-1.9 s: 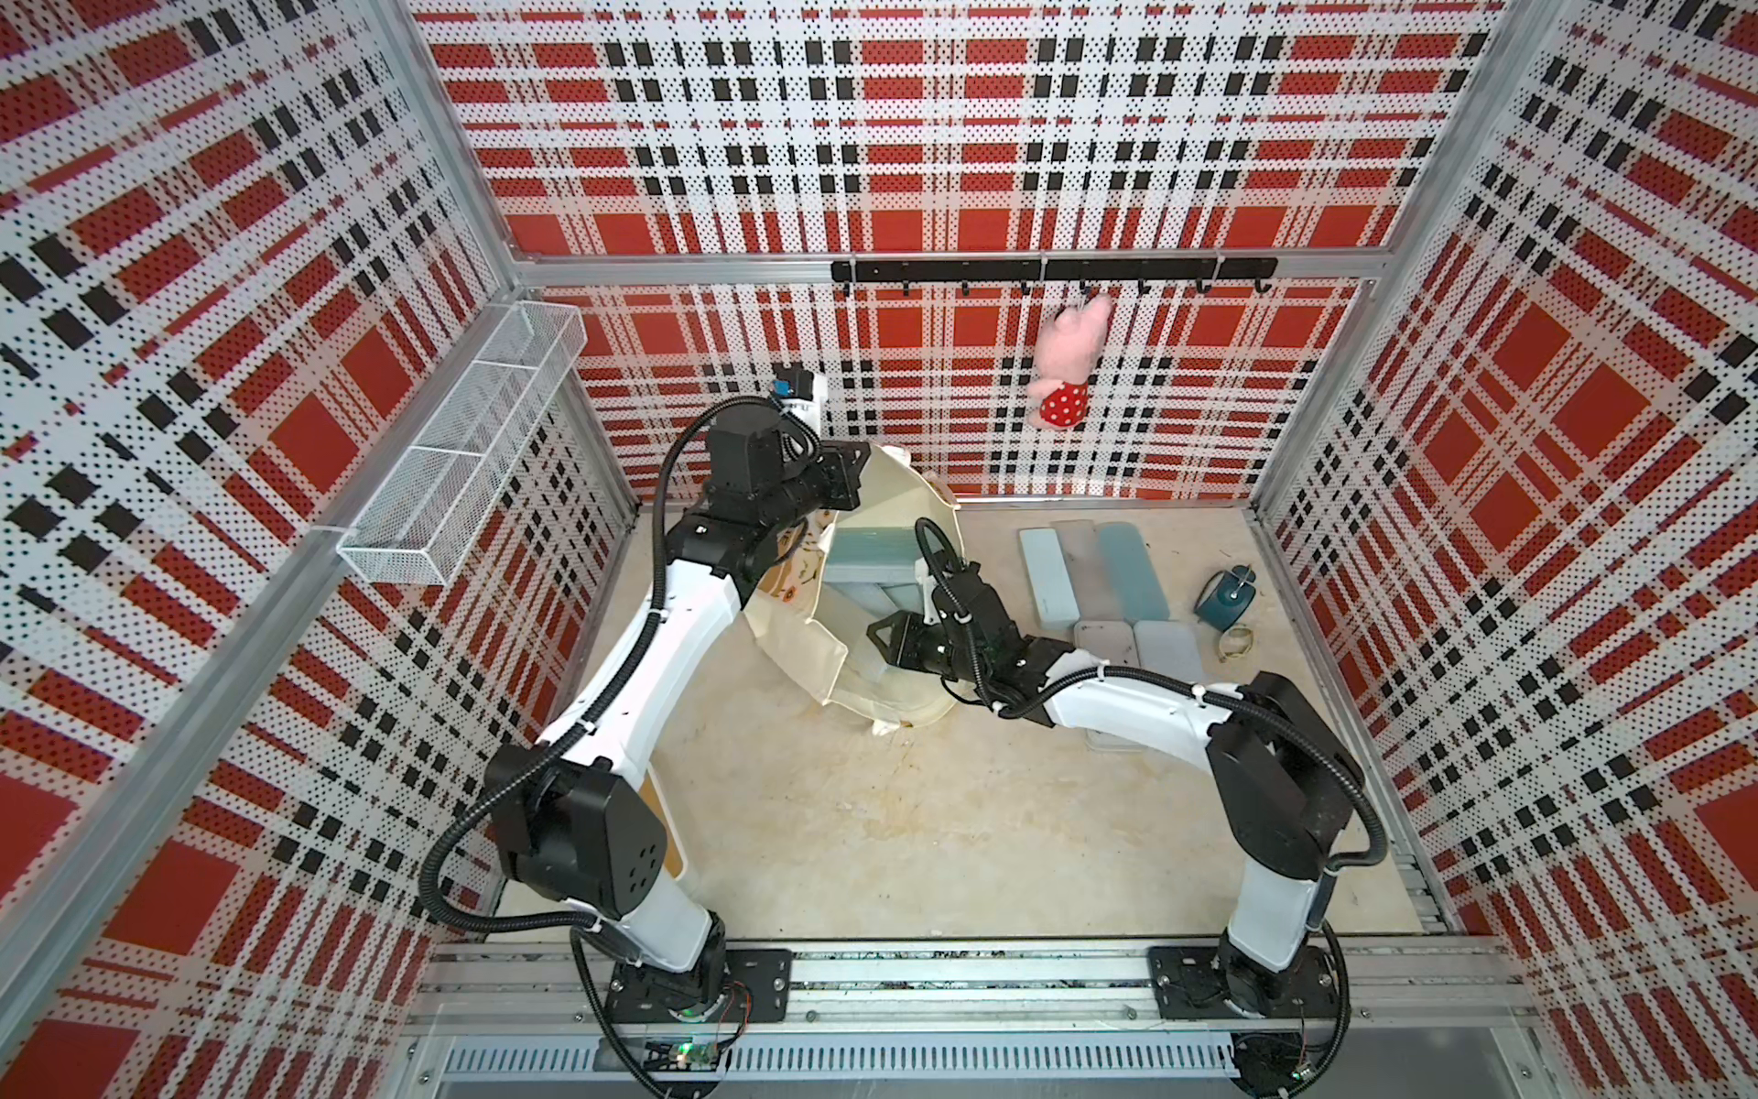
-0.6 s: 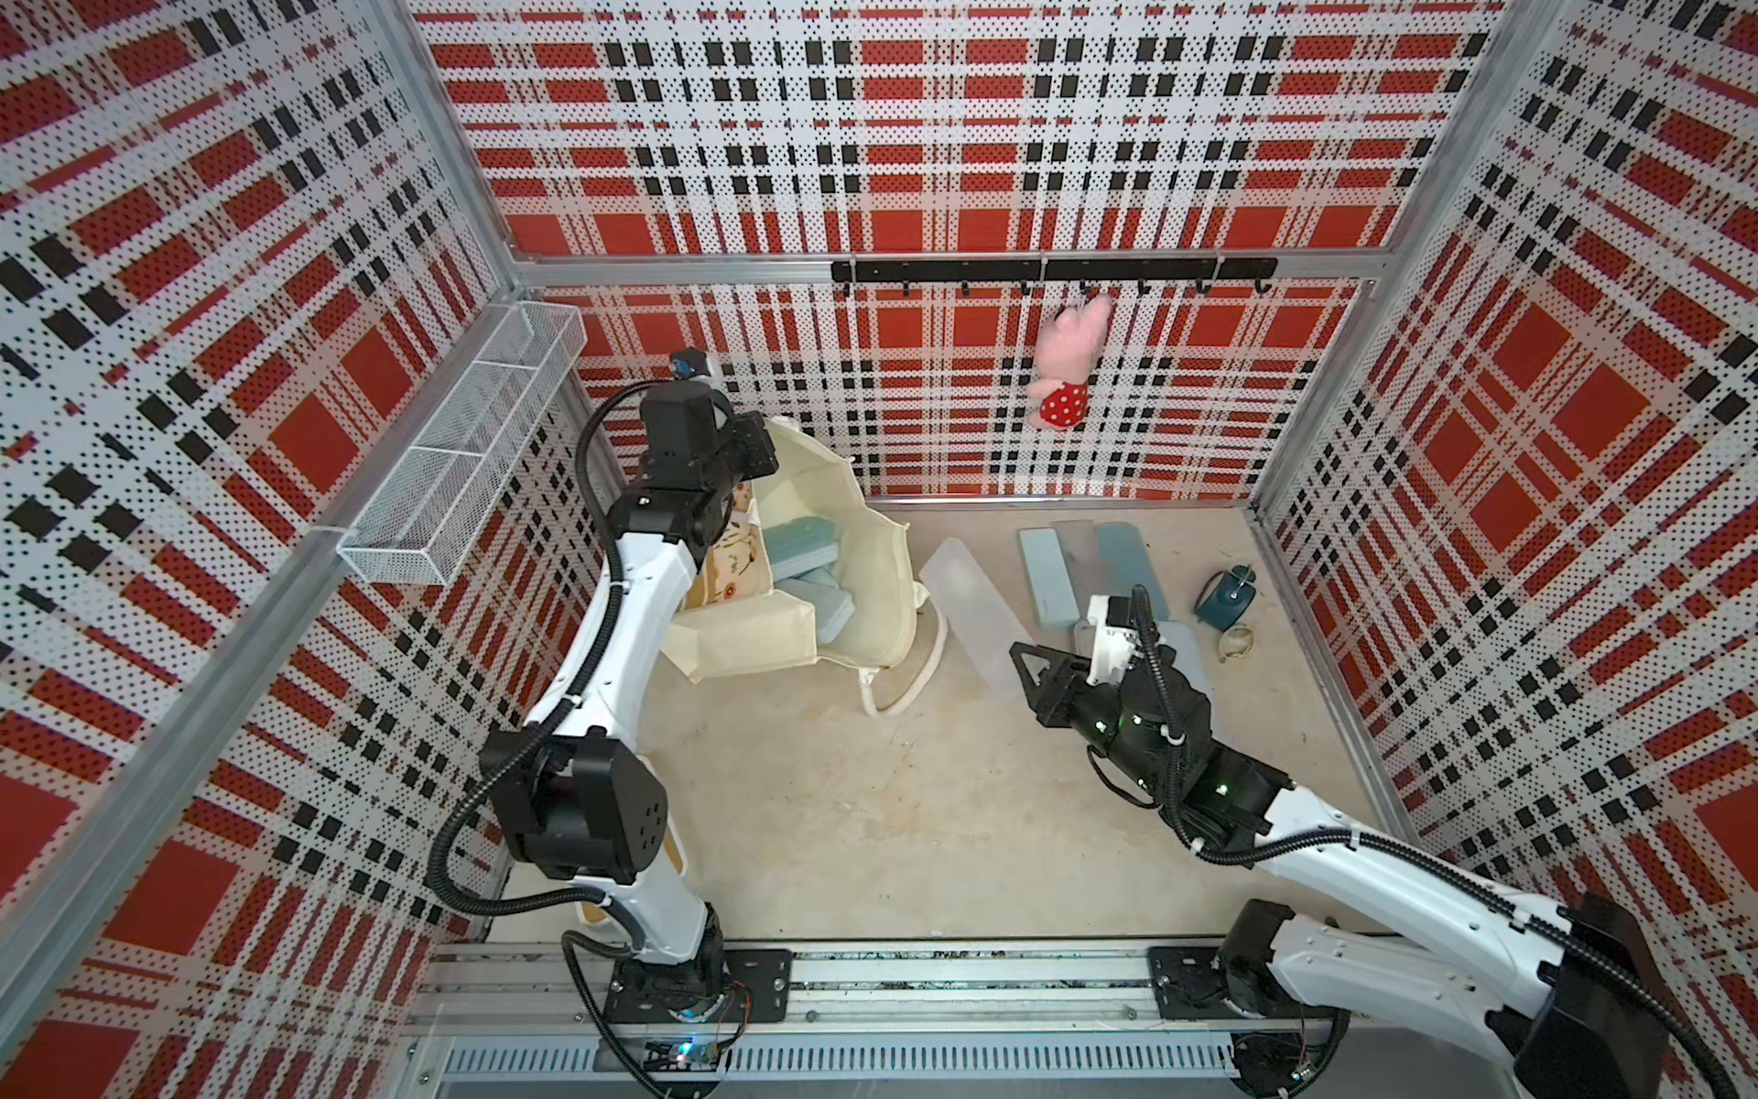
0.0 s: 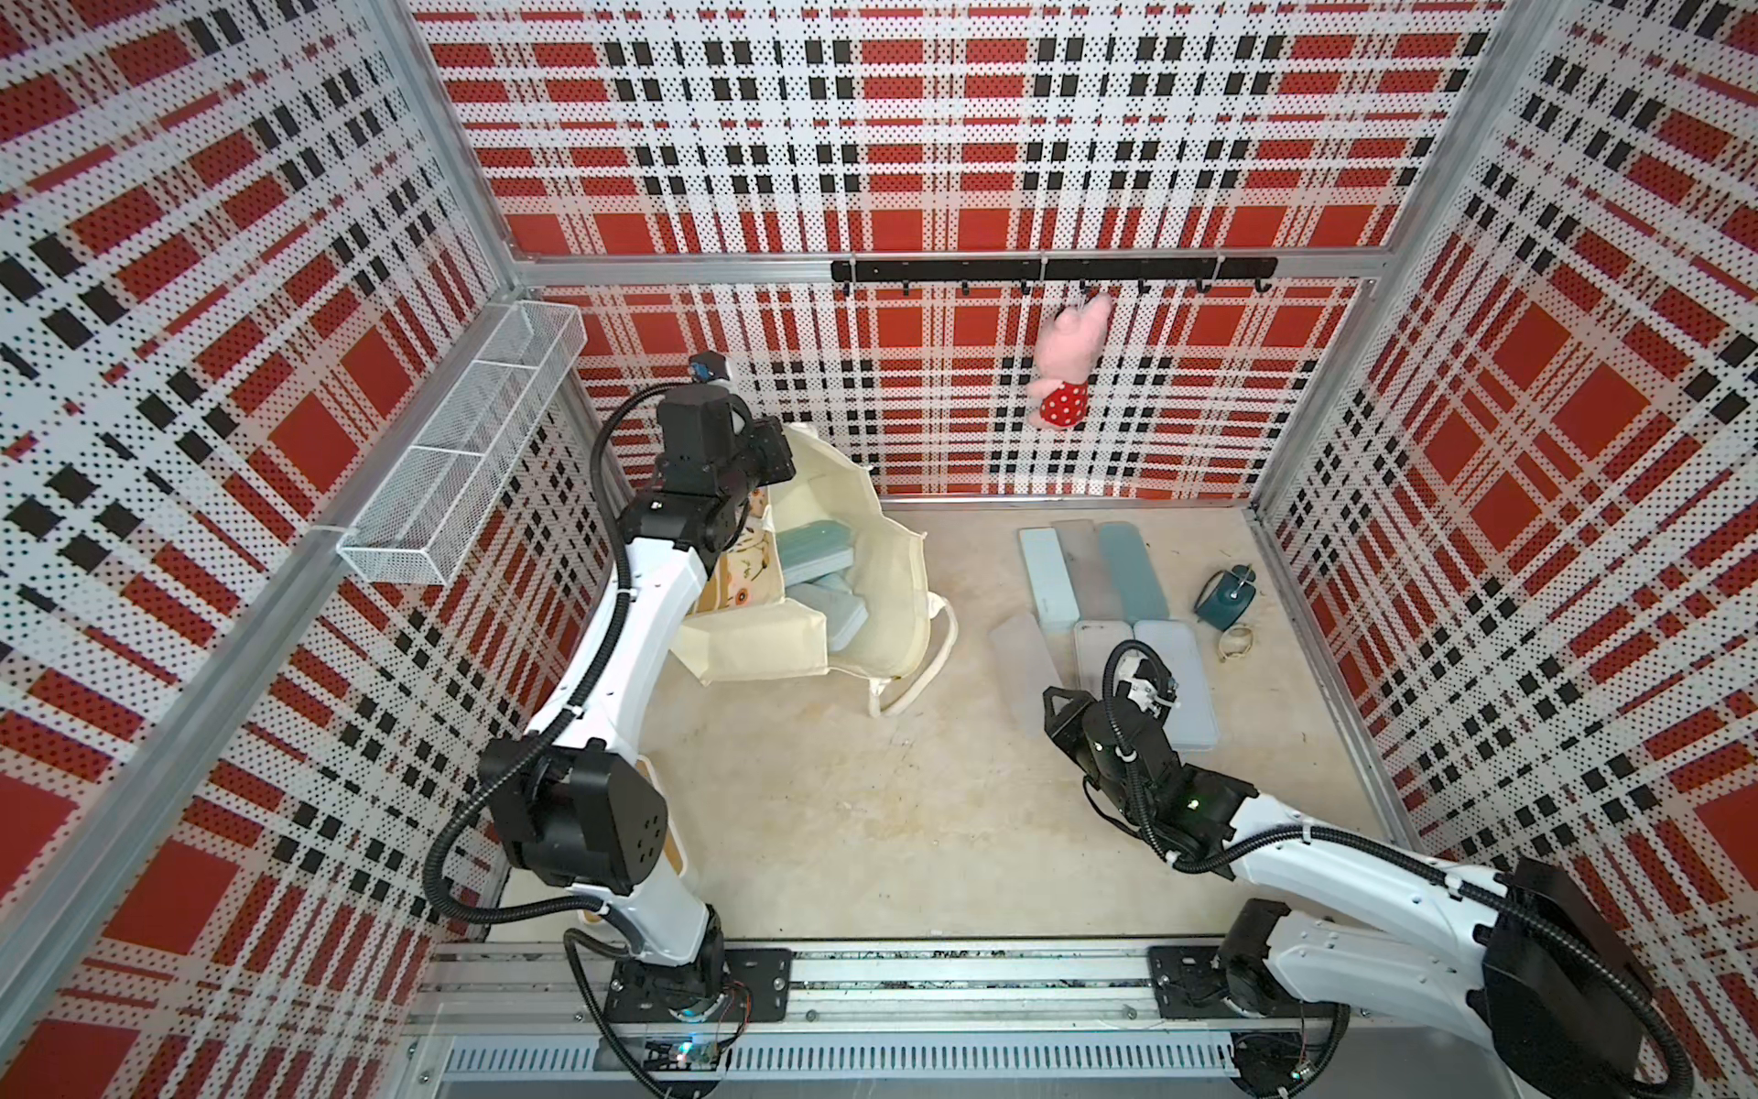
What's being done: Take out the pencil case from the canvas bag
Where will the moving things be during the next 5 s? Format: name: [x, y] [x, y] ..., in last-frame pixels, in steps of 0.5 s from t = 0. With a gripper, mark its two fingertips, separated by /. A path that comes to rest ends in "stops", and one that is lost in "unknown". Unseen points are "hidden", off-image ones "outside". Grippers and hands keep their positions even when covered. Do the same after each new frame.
cream canvas bag: [810, 574] [813, 580] [795, 578] [764, 582] [766, 596] [771, 598] [774, 599] [779, 599] [808, 603] [842, 609] [858, 612]
translucent white pencil case: [1030, 673] [1041, 692] [1039, 701] [1038, 706] [1038, 706] [1050, 699] [1059, 691] stops
grey-blue pencil case: [824, 607] [830, 613] [815, 609] [788, 618] [788, 635] [793, 635] [796, 635] [801, 637] [825, 641] [854, 645] [869, 646]
light blue pencil case: [816, 571] [821, 577] [800, 577] [769, 582] [775, 593] [781, 596] [785, 596] [792, 596] [824, 598] [861, 601] [879, 606]
green pencil case: [810, 544] [816, 549] [792, 548] [761, 555] [769, 566] [776, 568] [779, 569] [787, 569] [820, 571] [860, 574] [881, 576]
robot's left gripper: [771, 431]/[772, 431] [780, 435]/[781, 435] [757, 433]/[758, 433] [712, 444]/[713, 444] [716, 454]/[717, 453] [730, 454]/[730, 454] [733, 455]/[734, 455] [743, 456]/[743, 456] [783, 453]/[784, 453] [846, 462]/[847, 461] [868, 467]/[869, 468]
robot's right gripper: [1049, 693]/[1061, 705] [1054, 714]/[1071, 743] [1030, 691]/[1072, 715] [986, 698]/[1030, 697] [997, 700]/[1034, 695] [1012, 688]/[1045, 683] [1026, 680]/[1059, 676] [1035, 677]/[1068, 673] [1023, 637]/[1075, 638] [968, 639]/[1002, 628] [880, 684]/[909, 668]

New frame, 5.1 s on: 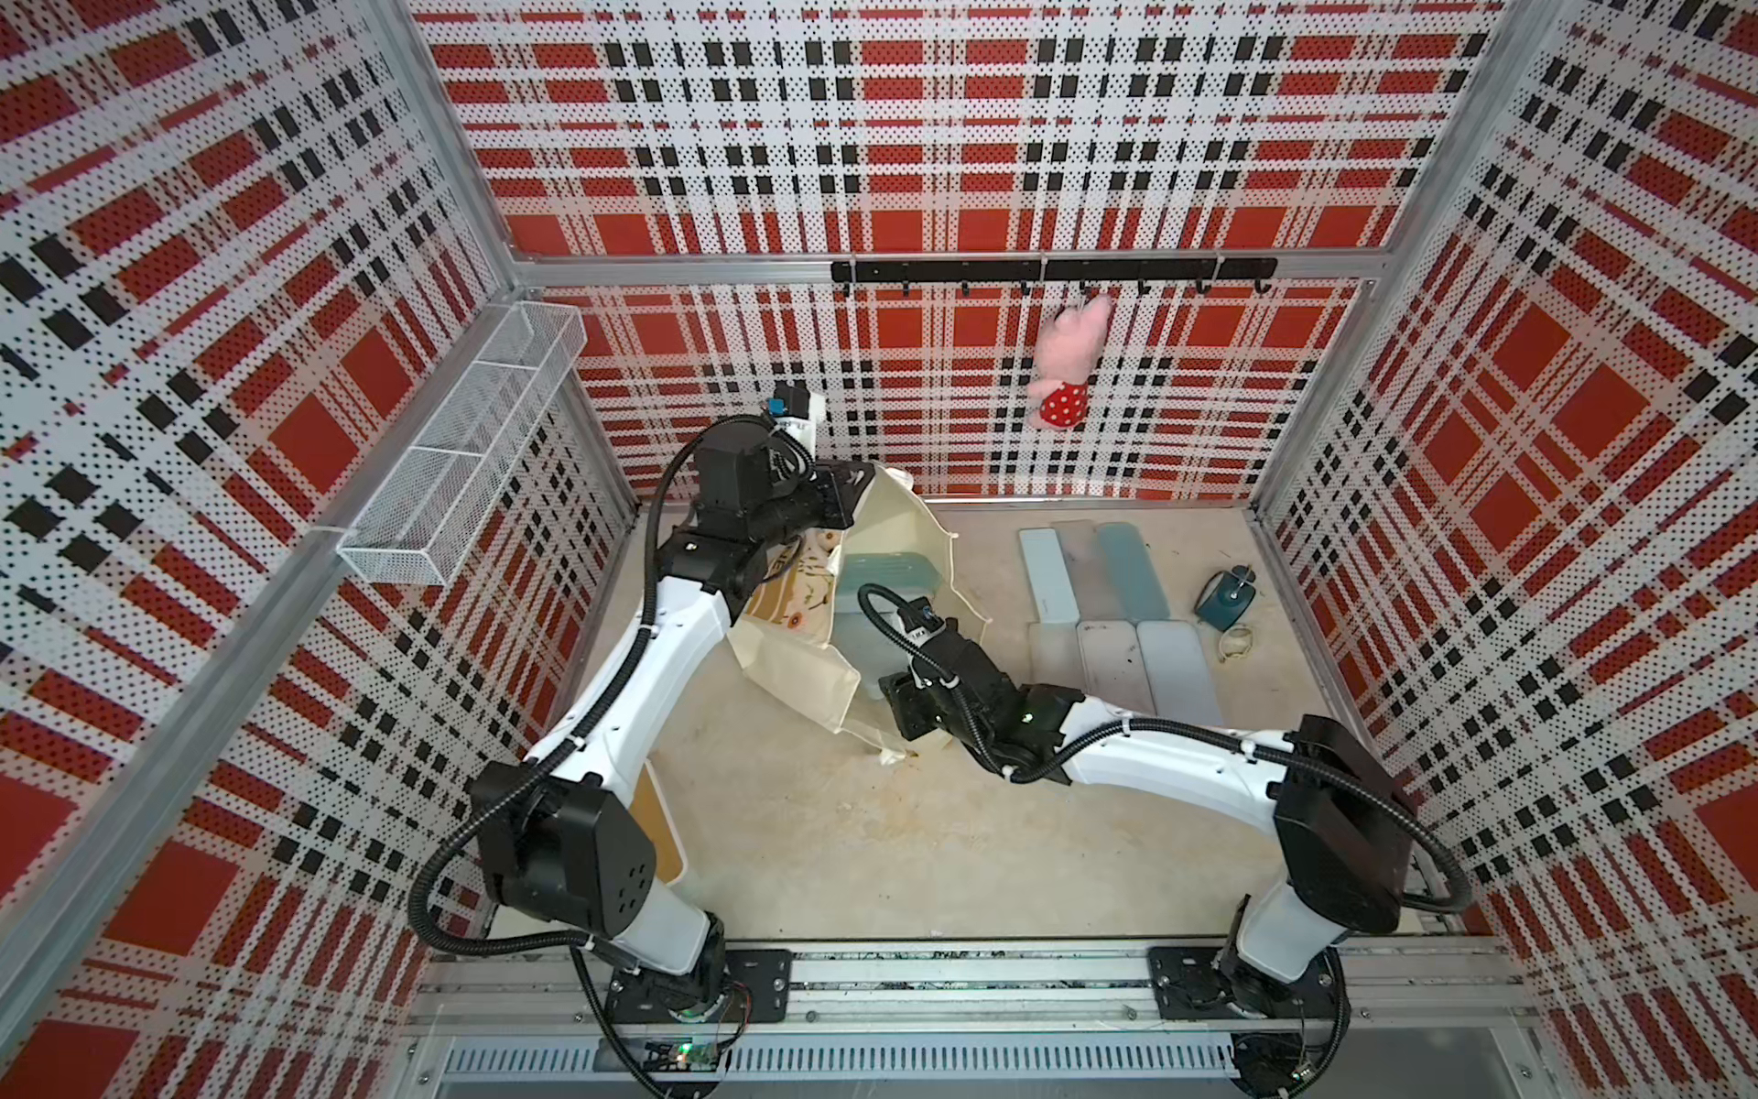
cream canvas bag: [860, 613] [865, 621] [875, 626] [880, 624] [884, 626] [883, 623] [880, 618] [873, 604] [855, 589] [825, 575] [799, 570]
grey-blue pencil case: [871, 646] [879, 654] [893, 659] [905, 657] [909, 656] [908, 650] [907, 644] [912, 637] [932, 623] [975, 600] [1016, 574]
light blue pencil case: [882, 607] [887, 613] [898, 612] [910, 607] [911, 606] [909, 601] [904, 595] [890, 591] [872, 588] [845, 585] [816, 578]
green pencil case: [884, 577] [890, 582] [900, 581] [910, 577] [911, 577] [909, 575] [903, 574] [886, 572] [865, 569] [834, 564] [796, 559]
robot's left gripper: [873, 469]/[873, 469] [877, 478]/[877, 478] [887, 484]/[888, 484] [887, 481]/[888, 481] [888, 483]/[888, 483] [886, 482]/[887, 482] [872, 482]/[873, 482] [850, 473]/[851, 473] [838, 465]/[838, 465] [796, 446]/[796, 446] [740, 439]/[741, 439]
robot's right gripper: [880, 685]/[908, 673] [878, 667]/[921, 671] [891, 663]/[937, 686] [891, 652]/[930, 683] [895, 655]/[917, 678] [896, 645]/[910, 659] [899, 636]/[914, 646] [917, 640]/[934, 644] [953, 639]/[970, 639] [993, 624]/[1010, 621] [1029, 601]/[1049, 600]

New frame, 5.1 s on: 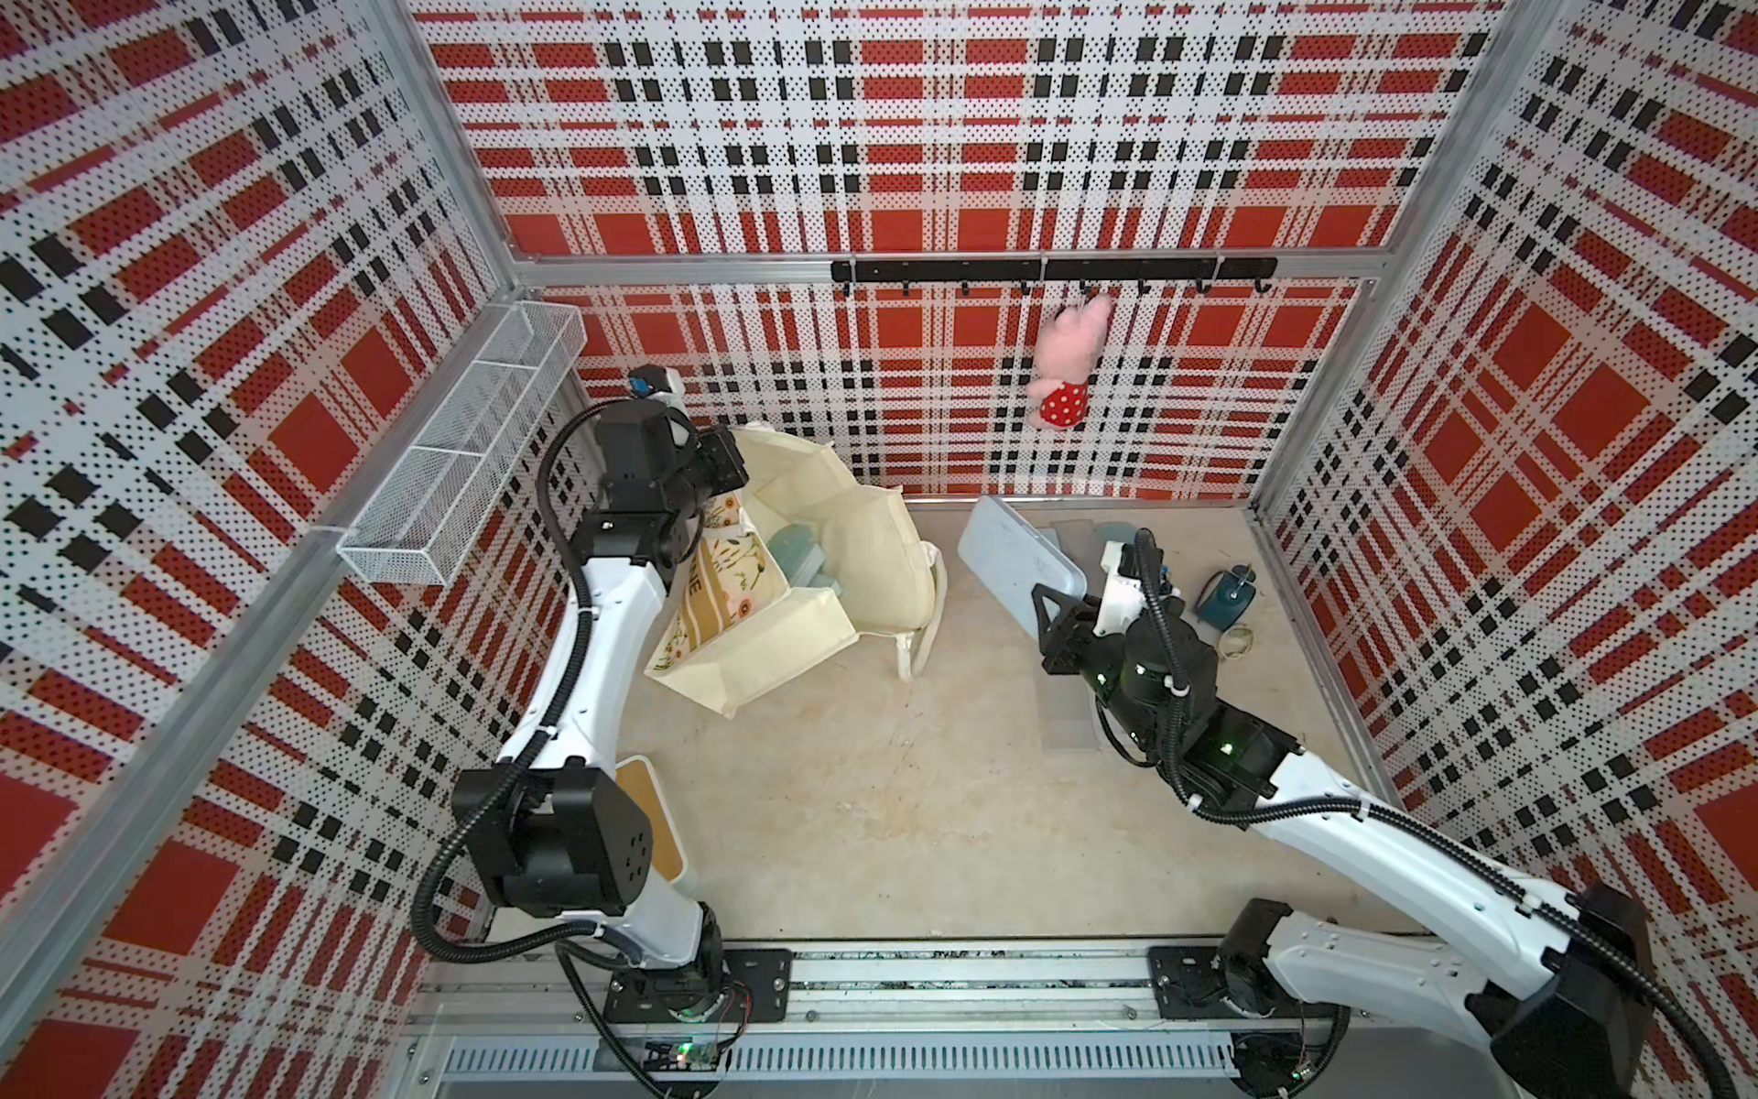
cream canvas bag: [794, 569] [759, 551] [805, 571] [805, 593] [813, 591] [802, 596] [786, 582] [756, 578] stops
light blue pencil case: [810, 577] [771, 575] [835, 604] [827, 624] [835, 621] [827, 624] [819, 610] [780, 601] stops
green pencil case: [788, 558] [753, 528] [810, 560] [810, 574] [821, 571] [810, 577] [794, 571] [755, 562] stops
robot's left gripper: [728, 437]/[729, 437] [714, 395]/[714, 395] [742, 426]/[743, 426] [770, 443]/[771, 442] [771, 442]/[772, 442] [765, 449]/[766, 449] [733, 441]/[734, 441] [695, 438]/[695, 438] stops
robot's right gripper: [1037, 590]/[1058, 591] [1032, 576]/[1047, 588] [1007, 550]/[1016, 565] [997, 557]/[1001, 574] [1006, 567]/[1009, 590] [1012, 583]/[1024, 629] [993, 569]/[1035, 602] [953, 572]/[1003, 570] [952, 561]/[997, 550] [968, 559]/[1010, 554] [973, 559]/[1014, 556]

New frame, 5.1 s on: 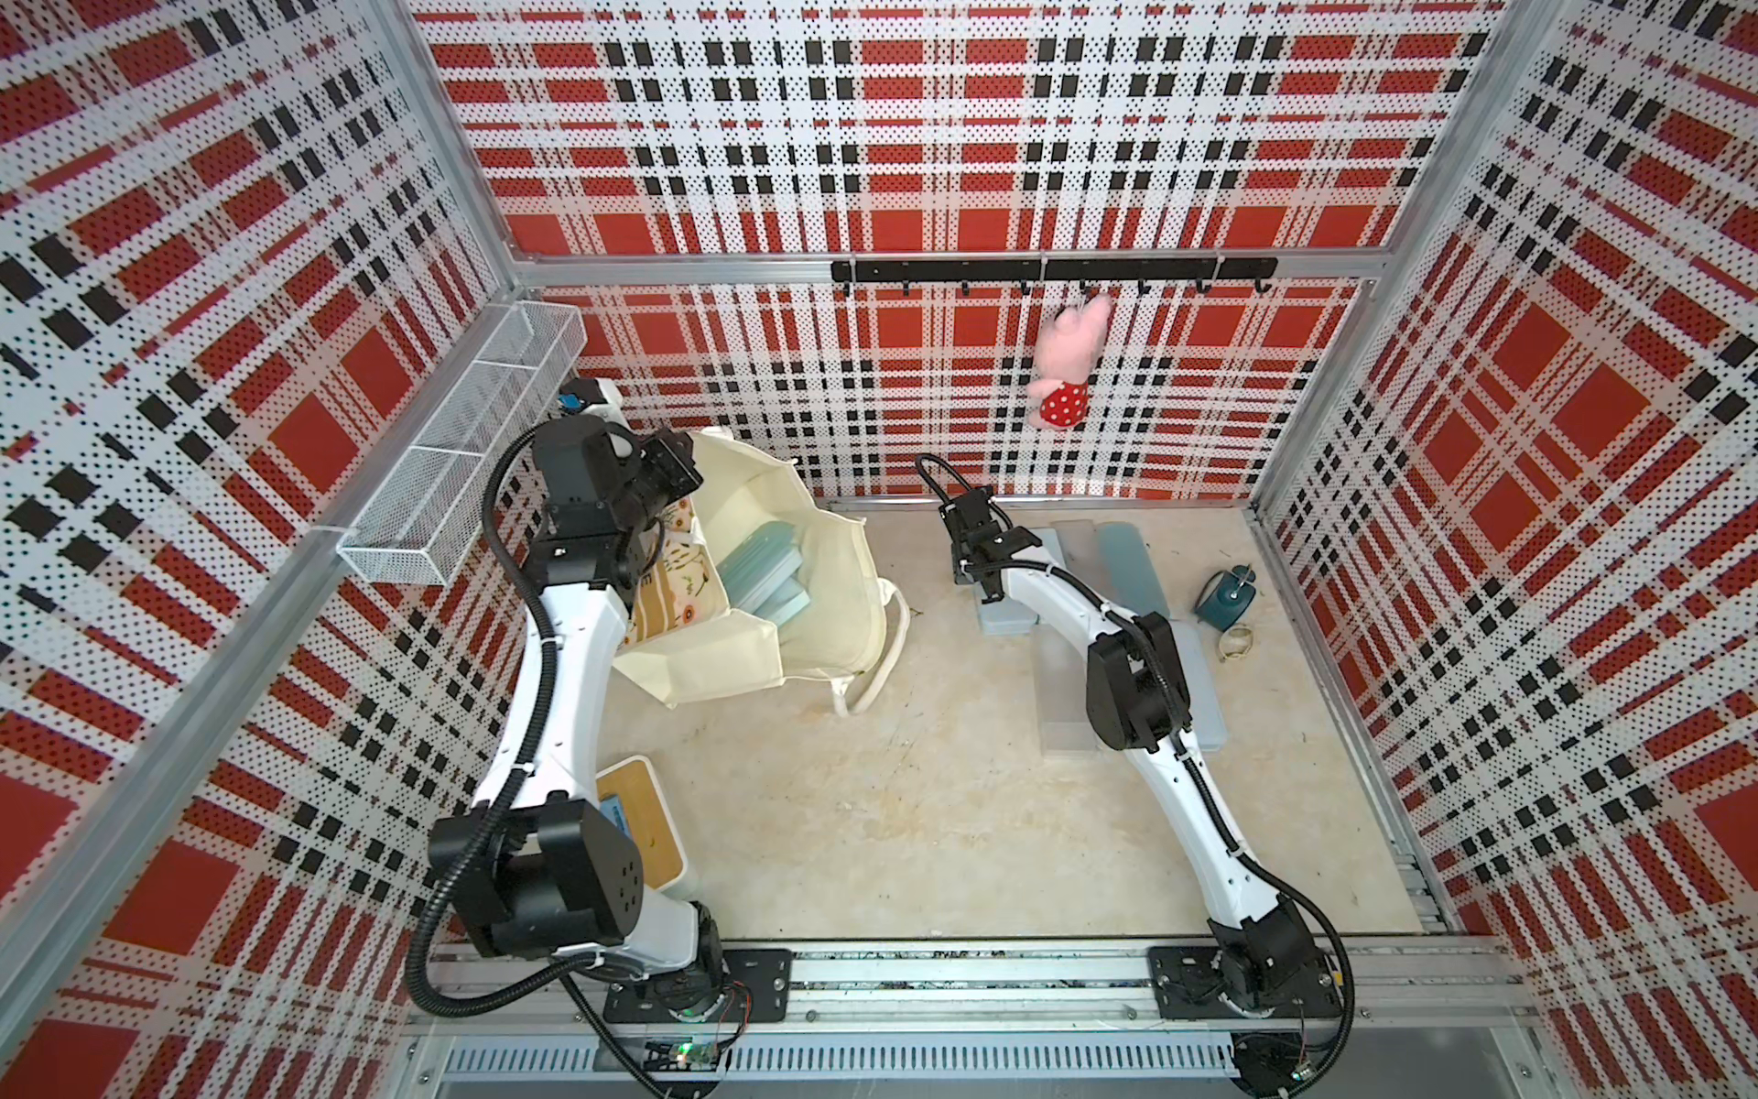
cream canvas bag: [755, 577] [806, 587] [837, 594] [854, 600] [865, 630] [876, 646] [889, 653] [901, 650] [909, 648] [915, 646] [923, 640]
light blue pencil case: [777, 599] [824, 609] [854, 618] [873, 627] [876, 642] [884, 654] [895, 659] [902, 654] [909, 648] [915, 643] [923, 635]
green pencil case: [755, 558] [812, 564] [848, 571] [869, 581] [876, 598] [884, 610] [895, 615] [901, 607] [906, 602] stops
robot's left gripper: [685, 439]/[686, 439] [756, 440]/[757, 440] [841, 451]/[842, 451] [854, 462]/[855, 462] [863, 475]/[864, 475] [863, 492]/[864, 492] [868, 506]/[869, 507] [878, 510]/[878, 511] [883, 512]/[883, 512] stops
robot's right gripper: [974, 559]/[1014, 557] [982, 515]/[1031, 516] [948, 568]/[982, 557] [900, 644]/[921, 633] [882, 672]/[904, 669] [874, 666]/[903, 676] [901, 669]/[922, 687] [904, 642]/[924, 665] [914, 644]/[931, 665] [912, 640]/[934, 669] [919, 626]/[931, 646]

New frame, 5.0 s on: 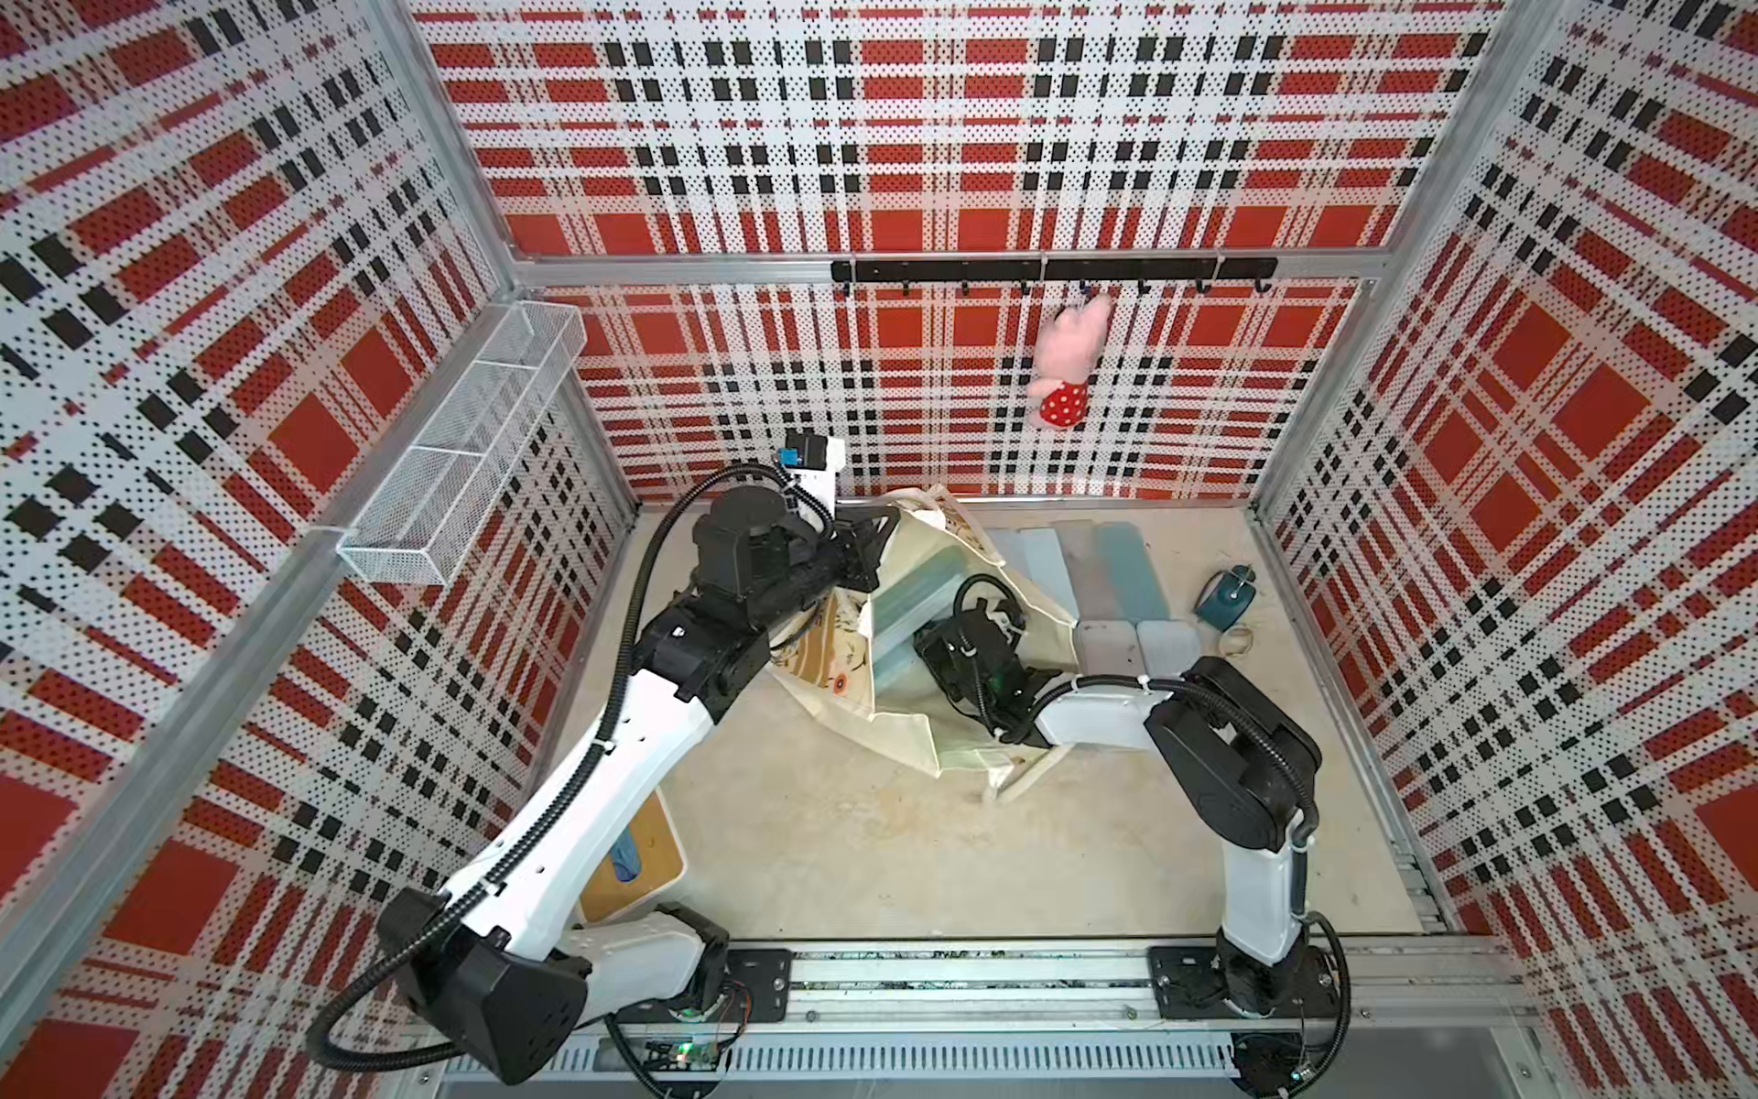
cream canvas bag: [923, 640] [927, 641] [913, 642] [908, 640] [873, 637] [831, 613] [801, 600] [781, 602] [762, 595] stops
light blue pencil case: [923, 635] [925, 634] [925, 639] [933, 629] [943, 612] [974, 596] [998, 613] [1007, 644] [1017, 689] stops
green pencil case: [915, 593] [908, 595] [882, 615] [877, 625] [853, 619] [819, 607] [786, 597] [766, 597] [743, 592] stops
robot's left gripper: [894, 511]/[894, 511] [884, 504]/[884, 504] [878, 502]/[879, 502] [858, 495]/[859, 495] [840, 495]/[841, 495] [782, 476]/[783, 475] [747, 470]/[748, 470] [727, 453]/[728, 453] [701, 453]/[702, 453] [681, 453]/[682, 453] [680, 453]/[681, 452]
robot's right gripper: [919, 626]/[931, 646] [930, 623]/[943, 634] [926, 613]/[943, 618] [930, 609]/[948, 608] [939, 596]/[957, 590] [975, 577]/[992, 569] [1004, 581]/[1022, 575] [991, 626]/[1010, 625] [1006, 652]/[1025, 652] stops

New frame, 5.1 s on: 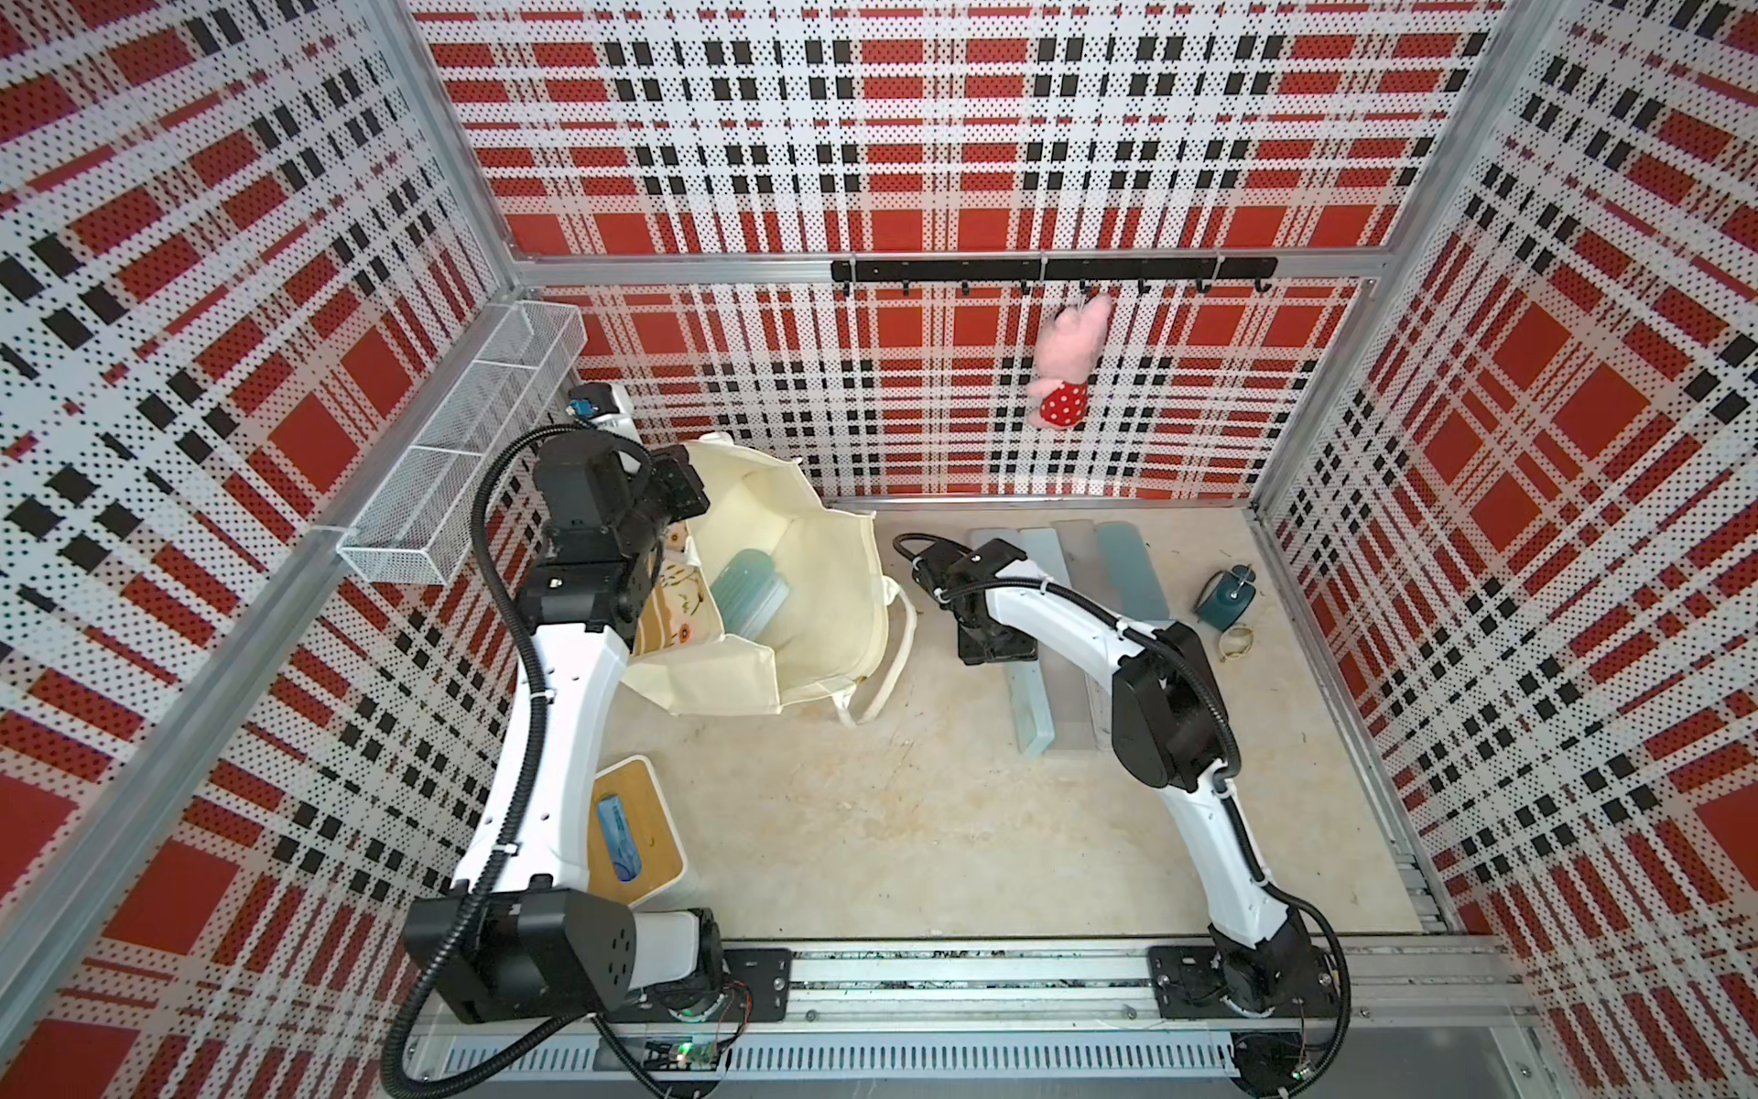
cream canvas bag: [758, 591] [765, 598] [797, 612] [800, 607] [775, 596] [756, 598] [740, 604] [738, 604] [744, 604] [750, 605] [789, 612]
light blue pencil case: [1027, 695] [1025, 693] [1022, 692] [995, 697] [985, 700] [983, 701] [983, 701] [998, 694] [1014, 690] stops
green pencil case: [739, 588] [746, 597] [782, 612] [780, 602] [755, 595] [738, 596] [723, 599] [721, 602] [725, 602] [733, 601] [770, 602]
robot's left gripper: [680, 452]/[681, 452] [688, 461]/[689, 460] [758, 473]/[759, 473] [747, 471]/[748, 471] [699, 467]/[700, 466] [663, 467]/[664, 467] [663, 467]/[664, 467] [664, 468]/[665, 467] [667, 468]/[667, 467] [670, 467]/[671, 467] [750, 467]/[750, 467]
robot's right gripper: [992, 654]/[1029, 652] [952, 649]/[986, 651] [1025, 656]/[1044, 657] [1015, 678]/[1050, 679] [979, 684]/[1027, 683] [944, 688]/[983, 680] [958, 700]/[992, 691] [974, 695]/[1006, 690] [991, 692]/[1021, 688] [996, 689]/[1027, 686] [995, 612]/[1035, 616]

